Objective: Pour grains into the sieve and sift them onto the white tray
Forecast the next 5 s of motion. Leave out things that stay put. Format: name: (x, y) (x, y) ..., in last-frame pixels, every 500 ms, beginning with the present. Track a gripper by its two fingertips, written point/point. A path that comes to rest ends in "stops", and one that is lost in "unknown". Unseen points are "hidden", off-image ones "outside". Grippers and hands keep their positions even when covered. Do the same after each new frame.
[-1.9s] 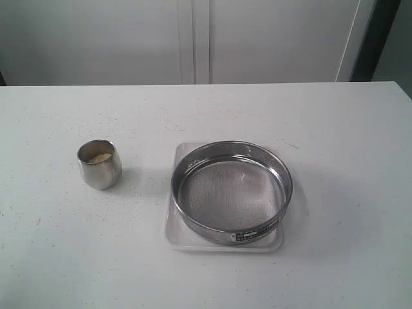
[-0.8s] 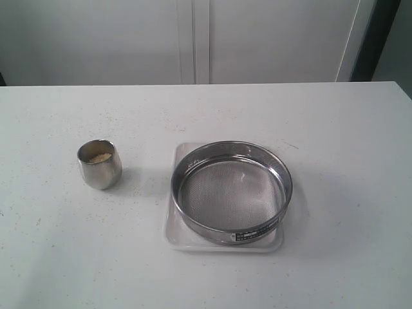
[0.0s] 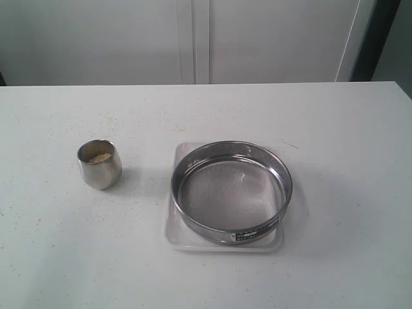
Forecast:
robot's left gripper: outside outside outside outside (21, 172)/(24, 172) (58, 186)/(60, 186) (61, 178)/(78, 183) (50, 171)/(93, 185) (68, 155)/(107, 169) (78, 163)/(114, 175) (84, 152)/(119, 166)

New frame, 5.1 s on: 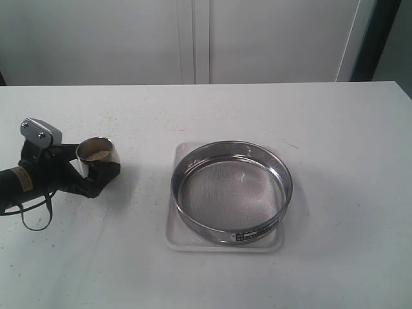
small steel cup: (99, 162) (101, 160) (101, 159) (100, 158) (100, 158) (102, 158) (91, 132) (78, 116) (73, 118) (100, 111) (122, 110)
yellow and white grains: (100, 163) (102, 162) (102, 161) (101, 160) (101, 160) (103, 160) (93, 136) (79, 121) (74, 123) (100, 116) (122, 114)
robot's left gripper: (86, 150)/(121, 164) (99, 142)/(133, 156) (95, 151)/(130, 165) (98, 151)/(127, 163) (98, 151)/(127, 162) (102, 149)/(130, 162) (95, 124)/(125, 135) (77, 108)/(111, 118) (69, 118)/(106, 131) (95, 108)/(132, 125) (115, 105)/(152, 127)

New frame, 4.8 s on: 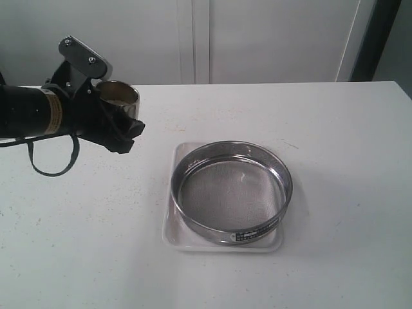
small steel cup: (115, 109) (138, 113) (161, 117) (182, 125) (194, 135) (197, 141) (201, 144) (206, 146) (205, 143) (200, 139) (197, 136)
yellow and white grains: (114, 113) (139, 116) (163, 118) (186, 127) (197, 141) (201, 148) (204, 153) (211, 165) (218, 180) (221, 190) (221, 192)
robot's left gripper: (110, 105)/(147, 126) (138, 108)/(173, 131) (161, 113)/(190, 146) (187, 105)/(210, 143) (196, 115)/(203, 160) (200, 115)/(200, 160) (204, 121)/(198, 164) (208, 119)/(199, 162) (218, 122)/(208, 166) (205, 114)/(195, 157) (203, 112)/(192, 154)

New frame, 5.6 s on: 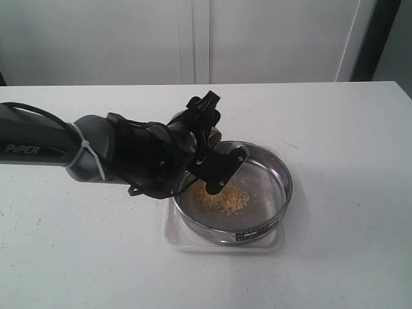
small steel cup: (194, 134) (190, 135) (196, 136) (188, 129) (197, 123) (195, 133) (199, 126) (201, 124) (204, 124) (201, 122) (195, 120)
robot's left gripper: (208, 114)/(188, 153) (208, 119)/(181, 153) (216, 119)/(185, 151) (205, 111)/(173, 144) (218, 100)/(185, 135) (212, 118)/(178, 148) (216, 108)/(186, 143) (213, 101)/(195, 143) (206, 101)/(206, 149) (203, 108)/(219, 157) (179, 102)/(210, 142)

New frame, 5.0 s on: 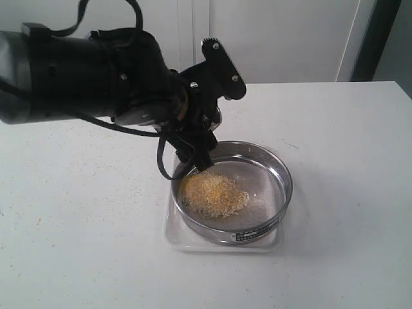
small steel cup: (195, 120) (157, 121) (121, 123) (101, 123) (97, 118) (94, 113) (100, 115) (117, 126) (118, 136) stops
robot's left gripper: (179, 102)/(210, 142) (152, 115)/(189, 141) (103, 128)/(144, 138) (81, 106)/(125, 115) (81, 95)/(125, 103) (95, 111)/(135, 116) (93, 112)/(130, 114) (109, 121)/(143, 125) (111, 133)/(145, 137) stops

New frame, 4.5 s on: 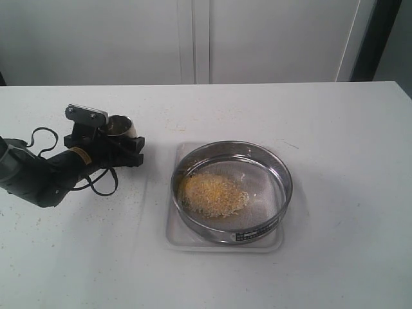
robot's left gripper: (112, 134)/(145, 138) (112, 135)/(145, 138) (111, 134)/(146, 138) (109, 133)/(148, 139) (108, 138)/(147, 143) (103, 105)/(145, 111) (87, 92)/(118, 95) (79, 113)/(81, 113) (55, 154)/(58, 154) (35, 172)/(38, 172) outside

